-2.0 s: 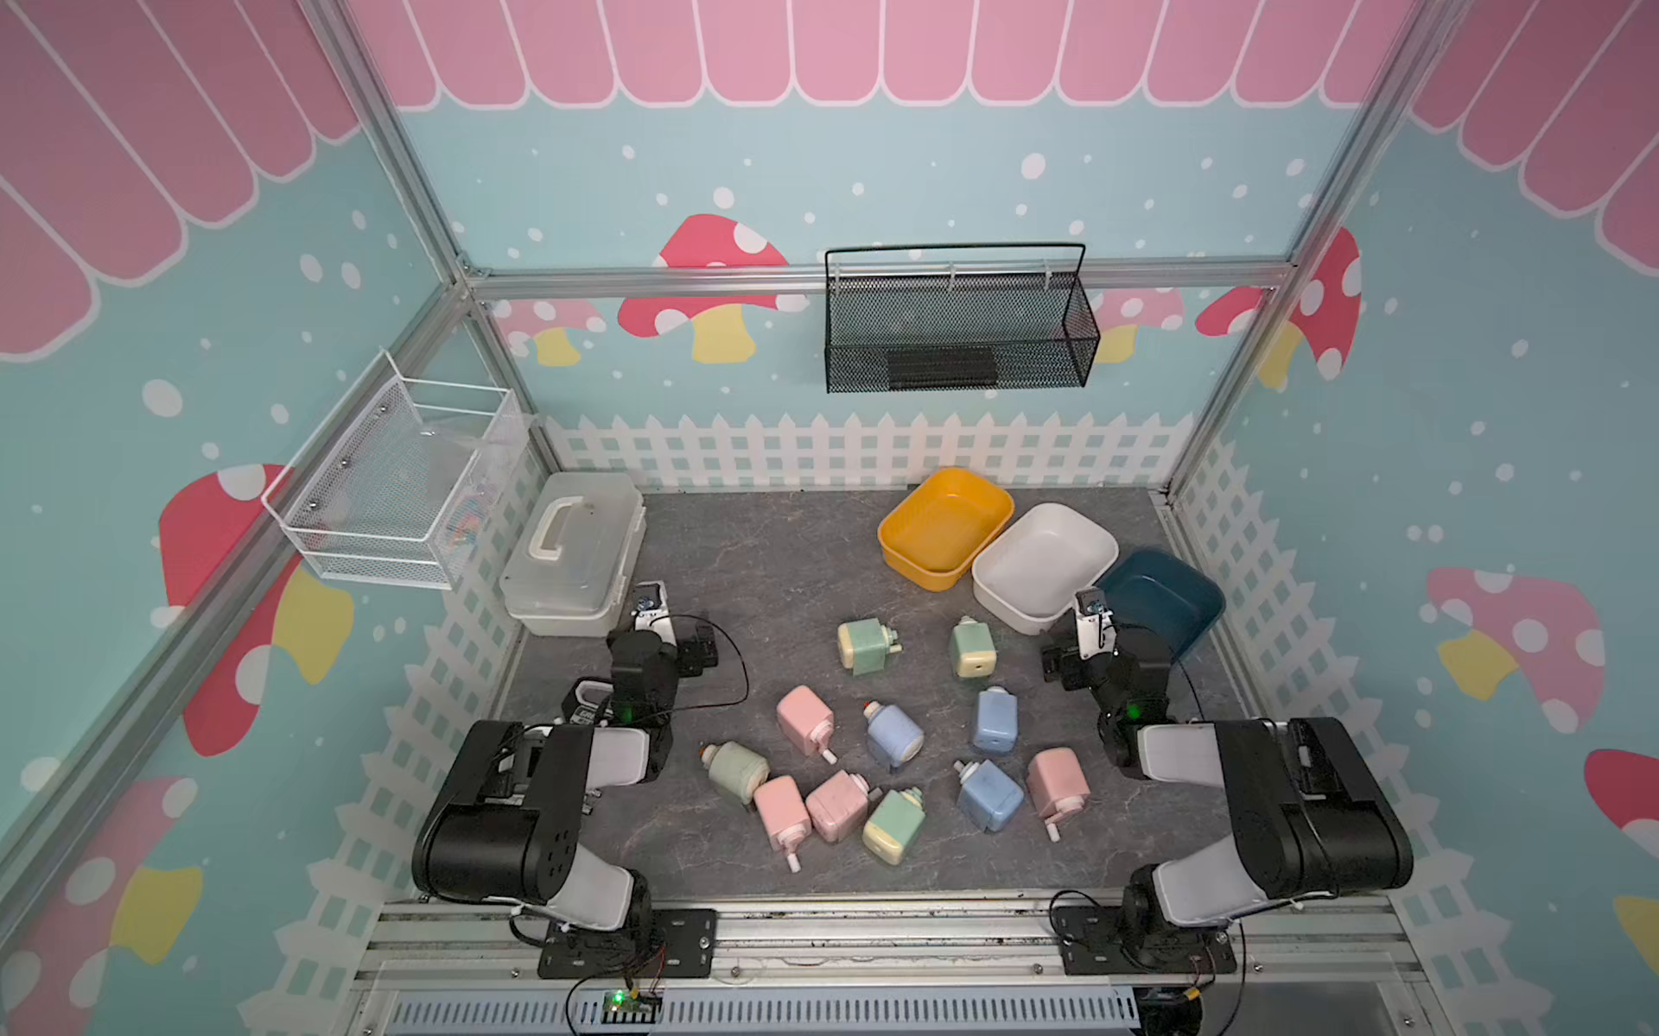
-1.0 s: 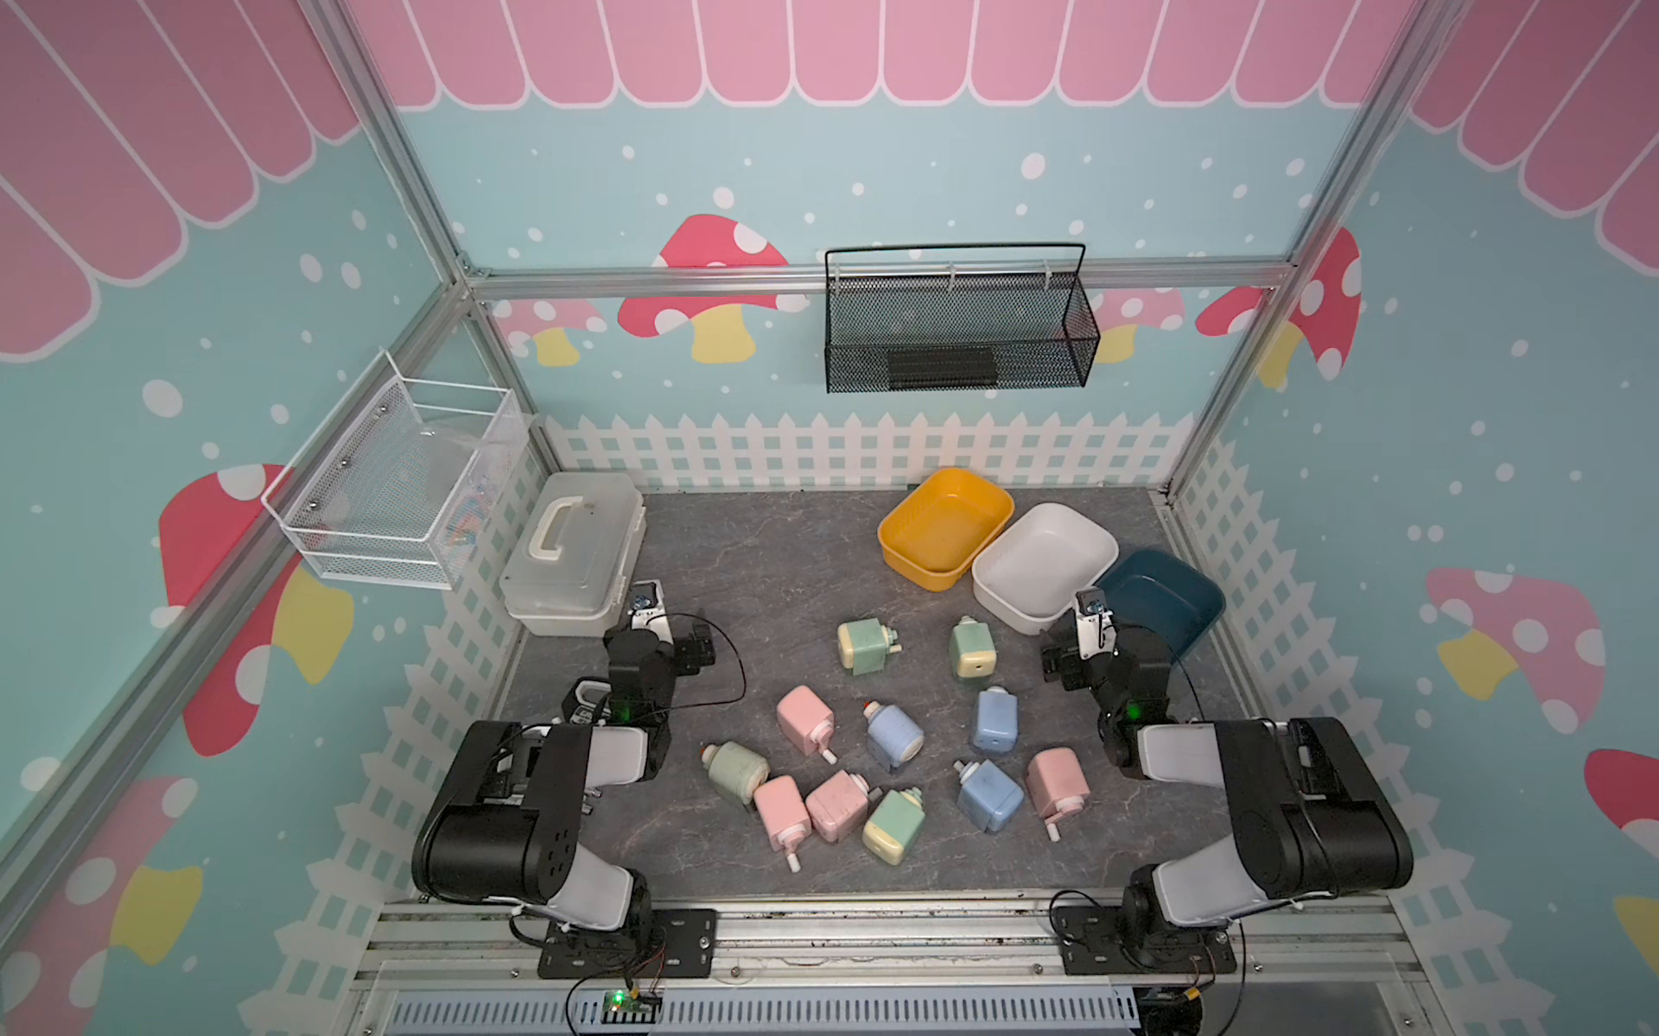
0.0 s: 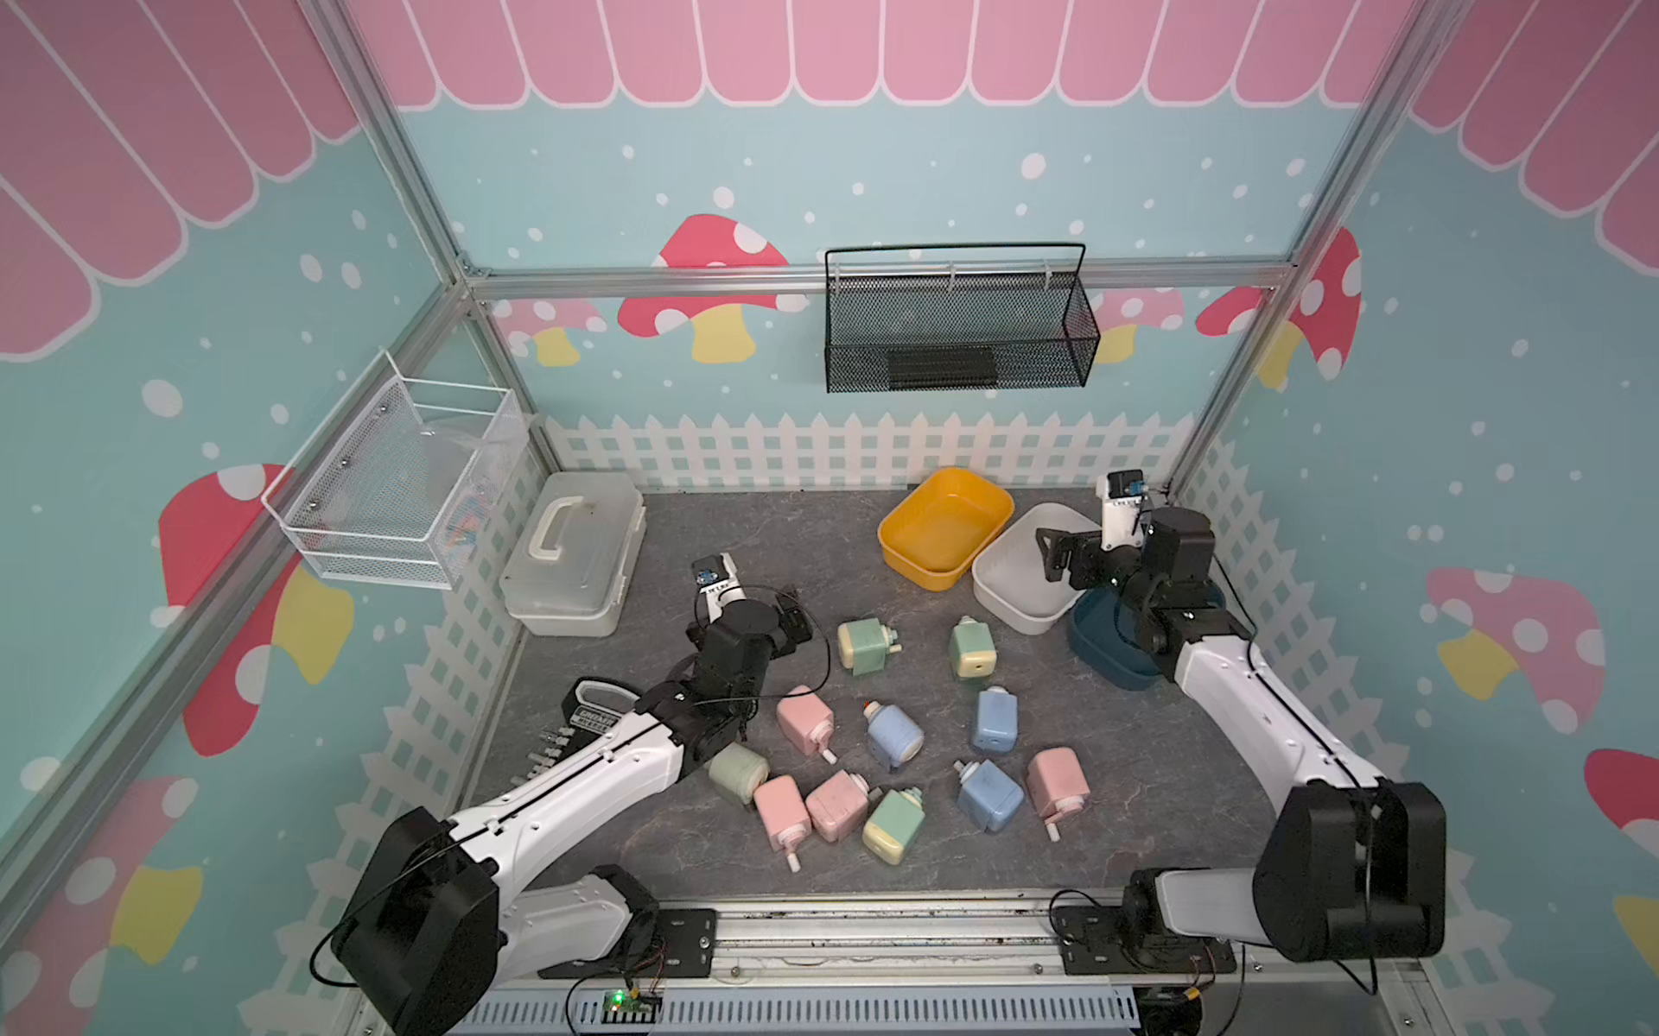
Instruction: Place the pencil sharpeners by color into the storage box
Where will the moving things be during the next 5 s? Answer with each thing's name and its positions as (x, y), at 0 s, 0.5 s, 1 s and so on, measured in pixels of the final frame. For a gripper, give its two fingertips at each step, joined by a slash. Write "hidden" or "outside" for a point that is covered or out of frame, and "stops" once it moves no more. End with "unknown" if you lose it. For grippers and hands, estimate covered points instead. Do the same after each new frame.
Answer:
yellow storage box: (946, 528) (946, 528) (946, 529) (945, 530) (943, 531) (943, 534) (943, 534) (933, 541) (891, 545) (826, 560) (817, 567)
robot's left gripper: (730, 609)/(793, 589) (768, 624)/(821, 591) (746, 635)/(795, 599) (728, 649)/(777, 612) (720, 647)/(769, 609) (720, 649)/(769, 612) stops
robot's right gripper: (1039, 531)/(1099, 526) (951, 536)/(982, 508) (896, 564)/(914, 537) (887, 570)/(898, 554) (892, 565)/(900, 555) (862, 559)/(866, 555) (860, 566)/(891, 540) (875, 576)/(884, 569) (840, 561)/(841, 560) (761, 583)/(765, 582) (787, 579)/(816, 562)

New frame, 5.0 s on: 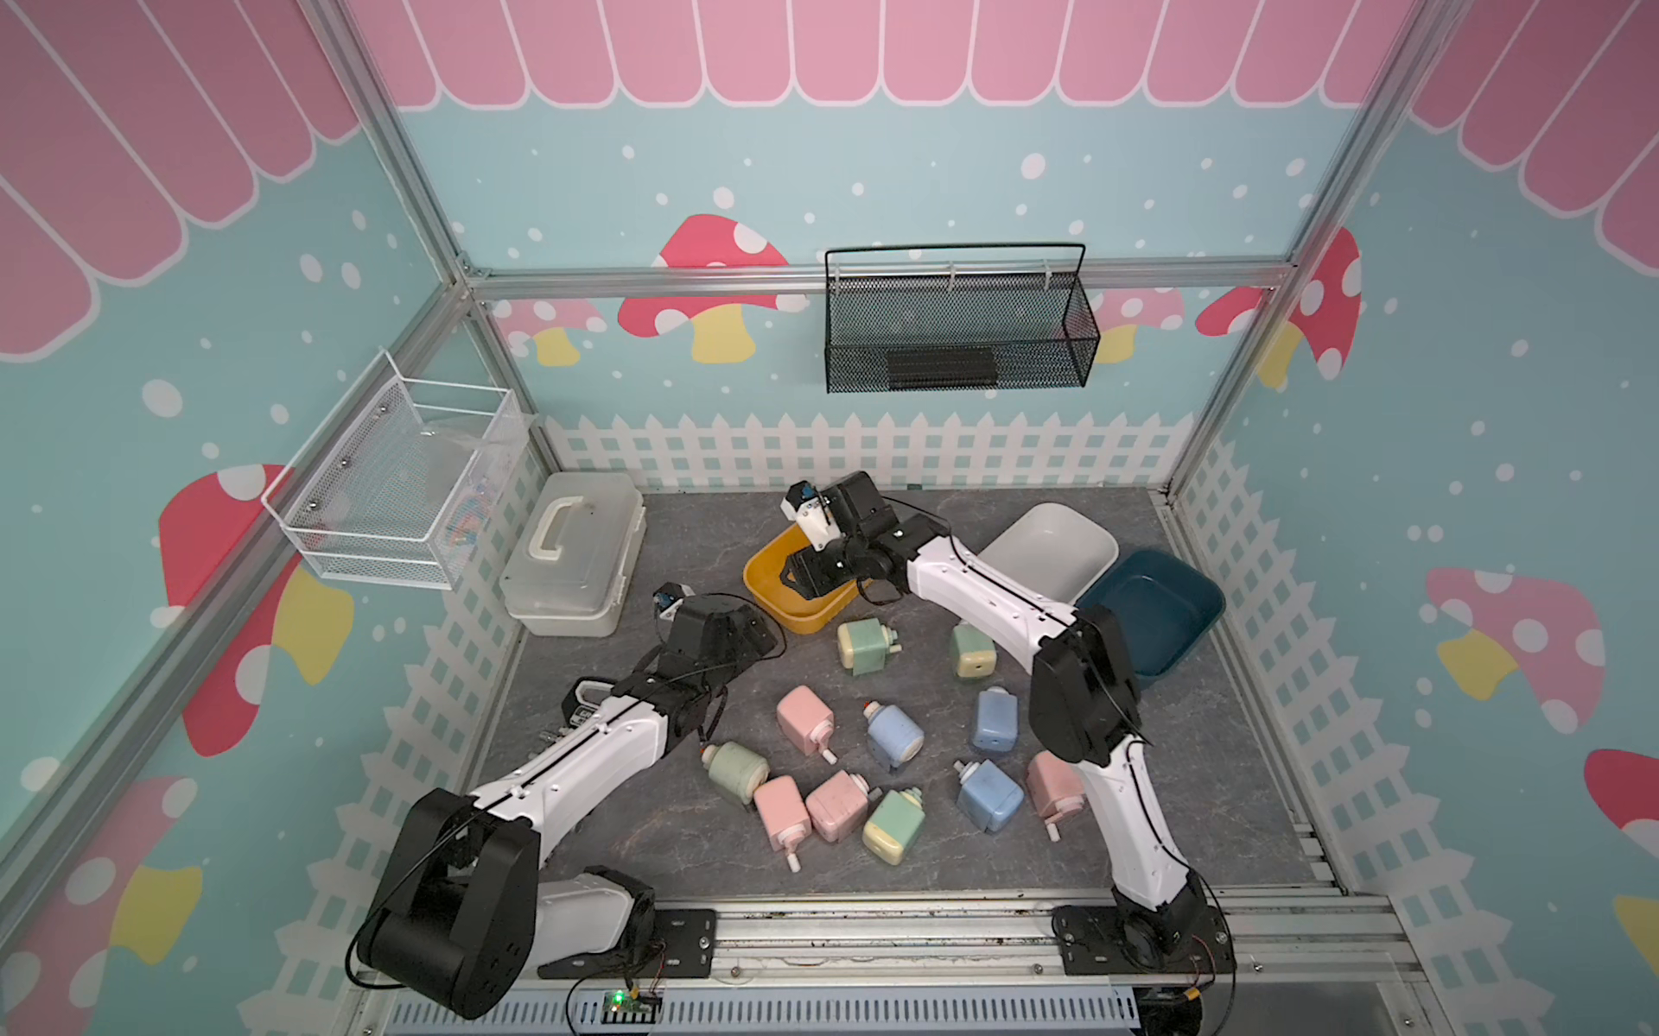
yellow storage box: (817, 567) (819, 567) (824, 566) (829, 562) (831, 561) (800, 576) (769, 591) (738, 600) (719, 604) stops
robot's left gripper: (714, 657)/(763, 620) (739, 653)/(782, 613) (761, 614)/(792, 584) (771, 601)/(782, 591) (769, 585)/(770, 584) (720, 579)/(722, 578) (690, 576)/(692, 576) (651, 590)/(653, 590) (635, 600)/(644, 600) (618, 601)/(629, 602) (627, 602)/(648, 603)
robot's right gripper: (783, 578)/(810, 563) (877, 654)/(928, 619) (950, 683)/(1009, 651) (993, 680)/(1060, 650) (998, 692)/(1064, 658) (988, 695)/(1052, 659) (970, 691)/(1030, 651) (954, 687)/(1011, 643) (949, 684)/(1005, 639) (937, 682)/(990, 636) (930, 684)/(982, 638)

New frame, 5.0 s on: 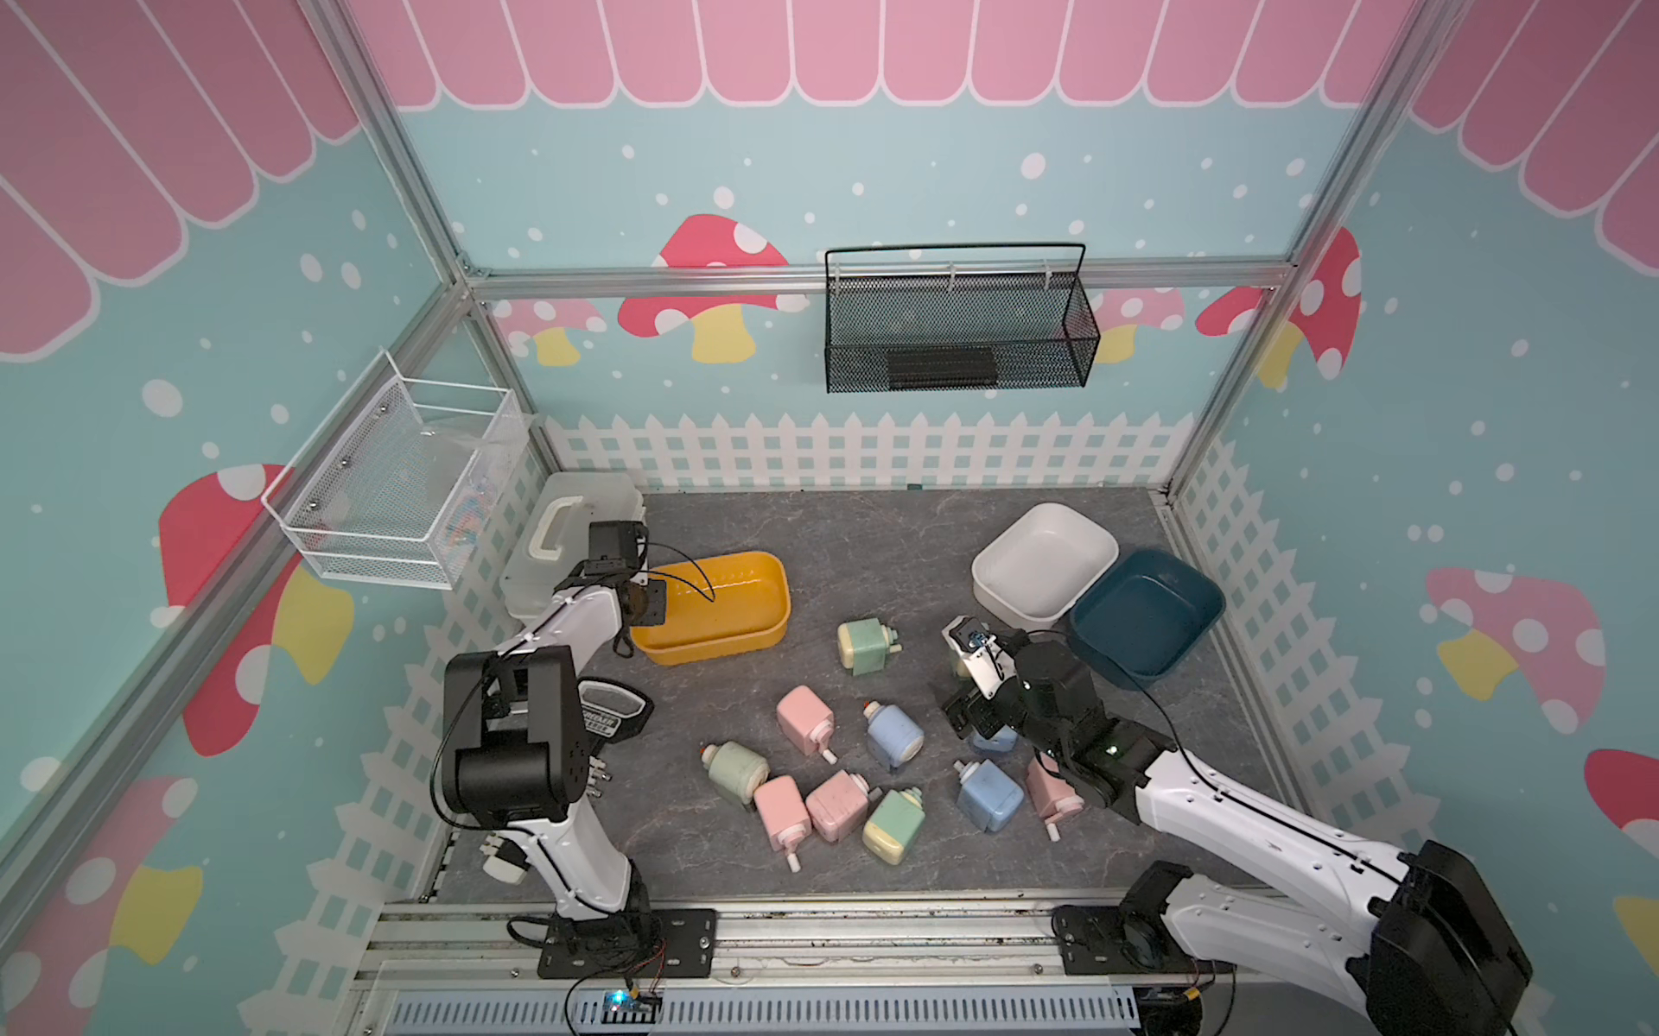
white storage box: (1045, 567) (1045, 567) (1045, 567) (1045, 567) (1045, 567) (1045, 567) (1039, 563) (1026, 551) (998, 548) (952, 551) (902, 554)
robot's left gripper: (628, 603)/(647, 604) (636, 611)/(641, 611) (635, 601)/(638, 601) (620, 586)/(663, 590) (711, 564)/(775, 565) (741, 631)/(801, 621) (725, 627)/(786, 615) stops
robot's right gripper: (930, 684)/(982, 638) (929, 680)/(981, 634) (908, 675)/(955, 627) (887, 654)/(932, 606) (943, 600)/(994, 572) (983, 596)/(1011, 575) (1005, 605)/(1012, 598) (998, 591)/(999, 590) (967, 574)/(968, 573) (905, 585)/(906, 584) (850, 572)/(851, 572)

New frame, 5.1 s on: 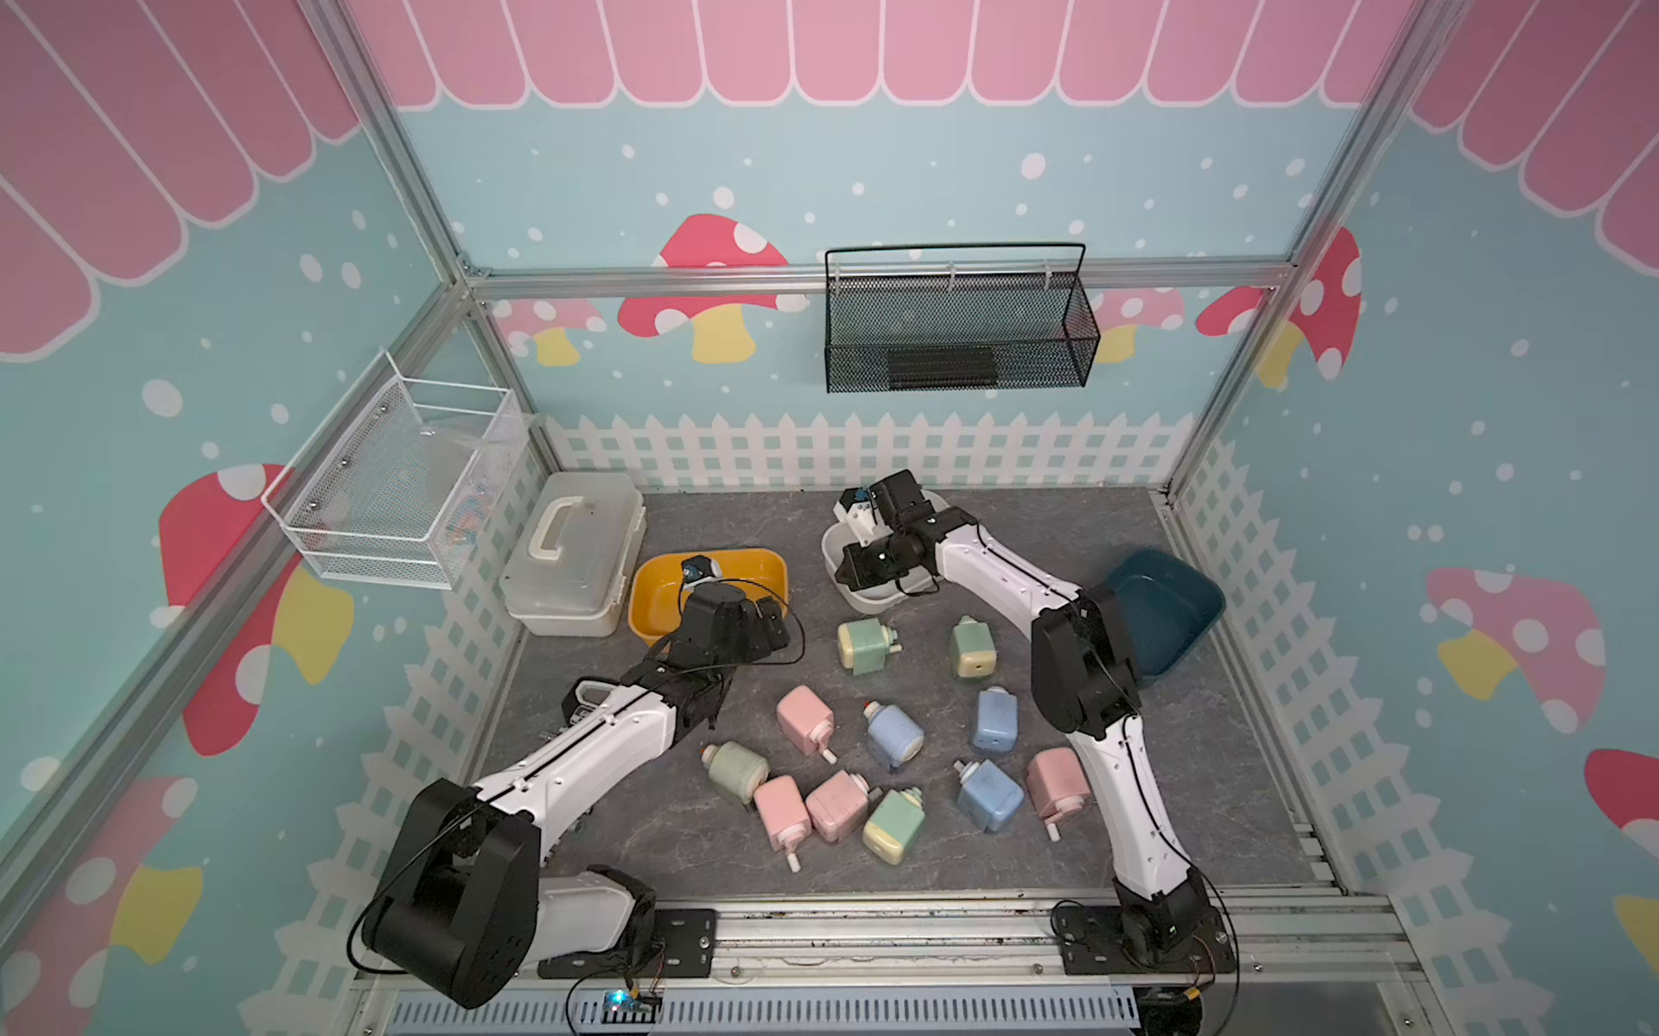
white storage box: (892, 554) (872, 562) (874, 562) (874, 562) (872, 563) (869, 566) (871, 580) (866, 581) stops
robot's left gripper: (719, 628)/(778, 609) (724, 626)/(782, 607) (728, 622)/(786, 603) (730, 623)/(788, 604) (727, 624)/(784, 605) (729, 624)/(785, 604) (747, 606)/(802, 587) (756, 603)/(809, 586) (760, 601)/(814, 585) (770, 607)/(822, 592) (773, 607)/(826, 596)
robot's right gripper: (838, 577)/(839, 576) (823, 581)/(845, 574) (919, 532)/(950, 517) (924, 535)/(944, 524) (923, 534)/(932, 529) (927, 535)/(930, 534) (934, 557)/(937, 557) (929, 564)/(932, 564) (933, 580)/(937, 580) stops

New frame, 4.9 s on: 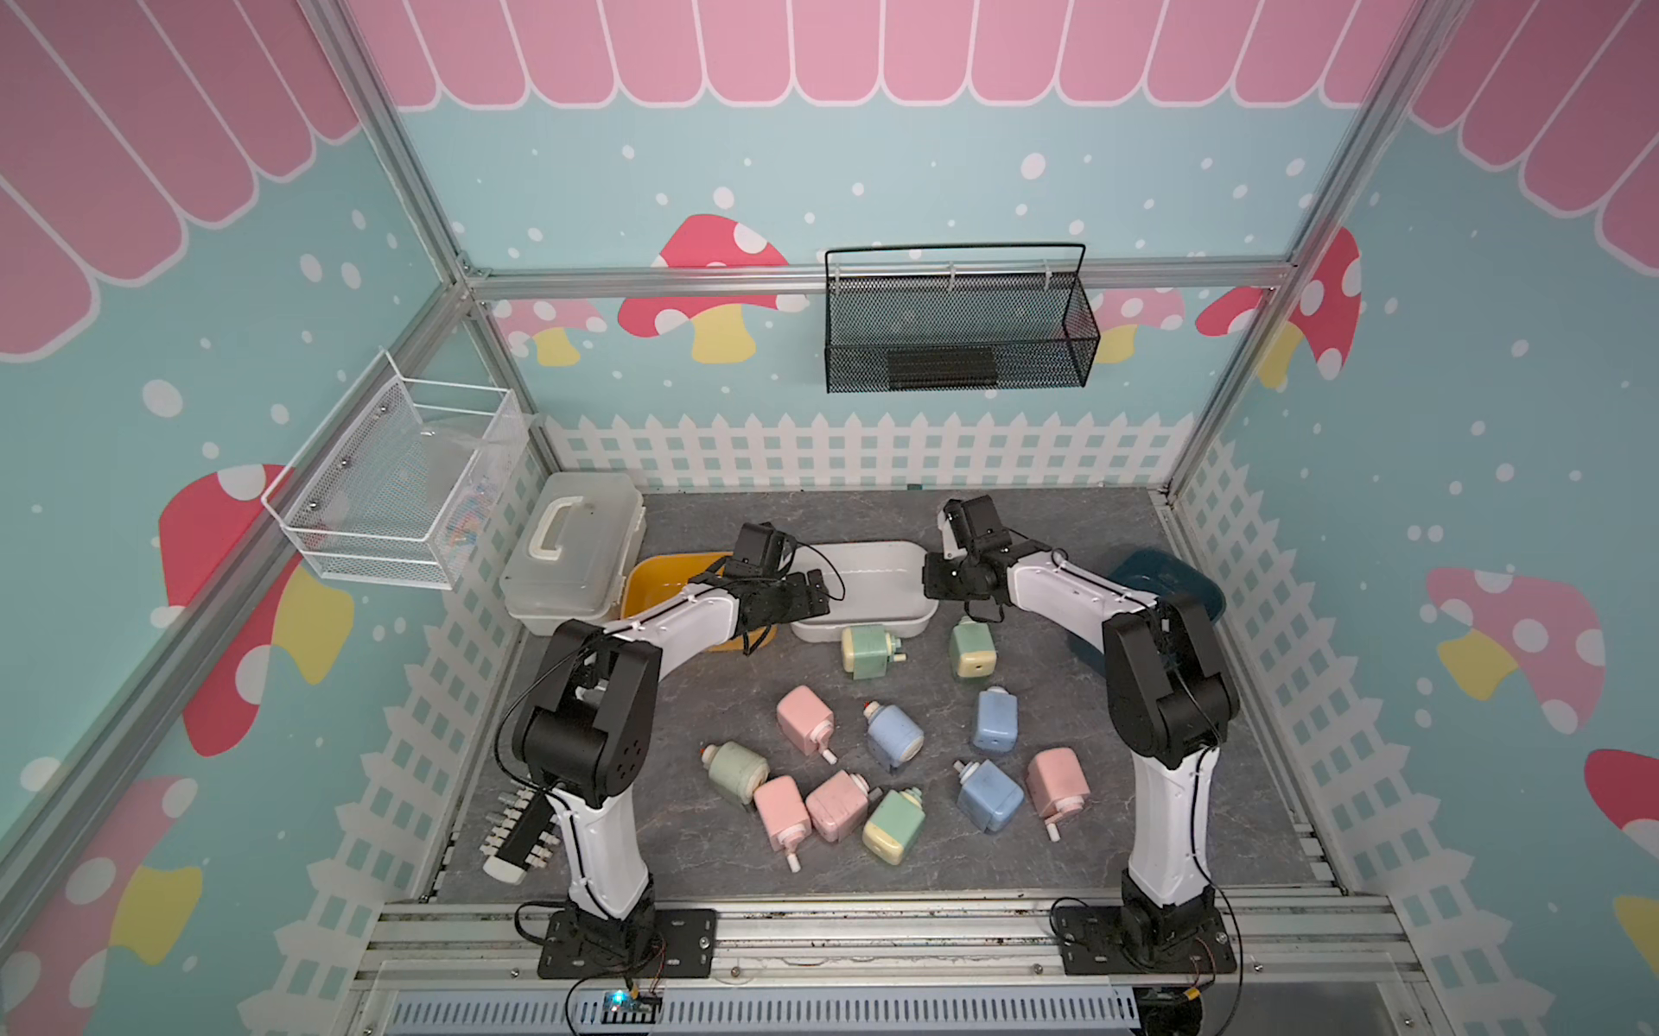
dark teal storage box: (1143, 616) (1143, 616) (1143, 616) (1143, 617) (1142, 617) (1141, 618) (1135, 615) (1117, 603) (1099, 591) (1073, 587) (1045, 586)
robot's right gripper: (926, 581)/(935, 582) (934, 585)/(953, 585) (972, 595)/(1027, 580) (1046, 625)/(1097, 602) (1062, 649)/(1112, 633) (1071, 662)/(1112, 652) (1079, 656)/(1088, 653) (1065, 629)/(1068, 629) (1032, 590)/(1035, 590) (986, 582)/(990, 583) (949, 583)/(959, 585)

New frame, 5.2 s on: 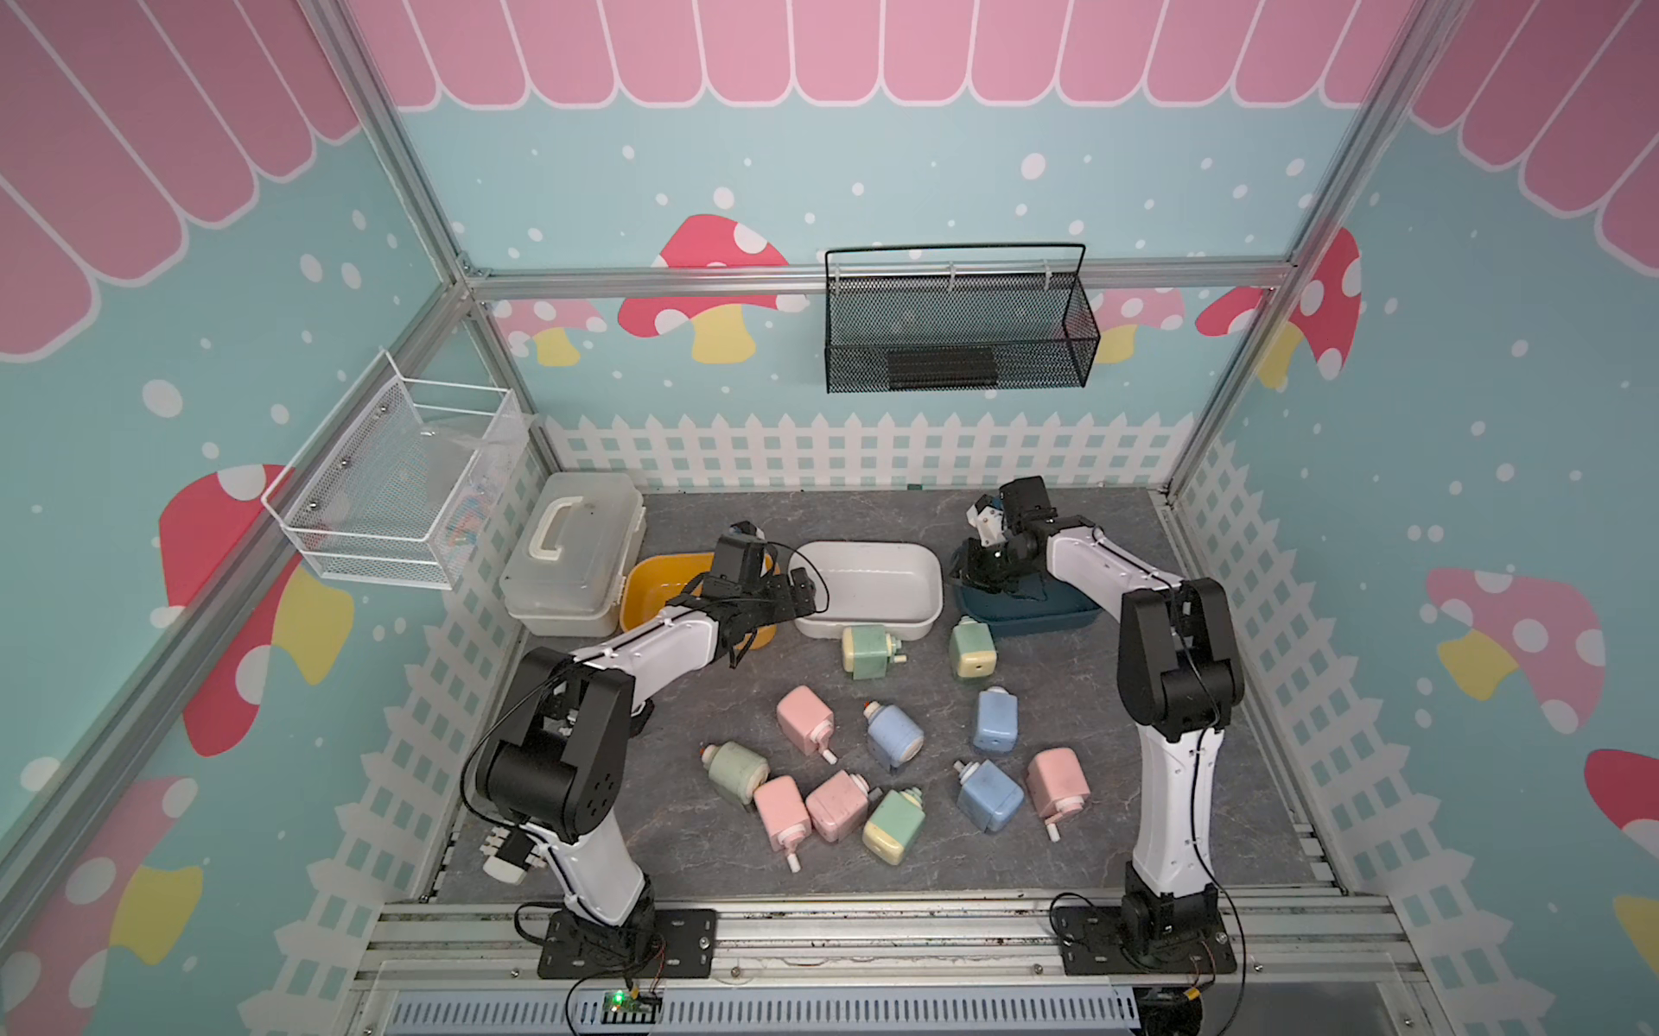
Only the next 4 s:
robot's left gripper: (759, 601)/(813, 588) (768, 593)/(820, 580) (773, 598)/(824, 585) (786, 593)/(836, 581) (789, 586)/(839, 576) (793, 590)/(843, 582) (791, 583)/(843, 578) (772, 576)/(828, 570) (774, 594)/(833, 587)
robot's right gripper: (945, 577)/(956, 580) (936, 570)/(959, 577) (927, 585)/(969, 598) (908, 571)/(945, 588) (913, 572)/(952, 591) (913, 577)/(951, 595) (920, 566)/(961, 581) (958, 573)/(1009, 581) (978, 591)/(1031, 586)

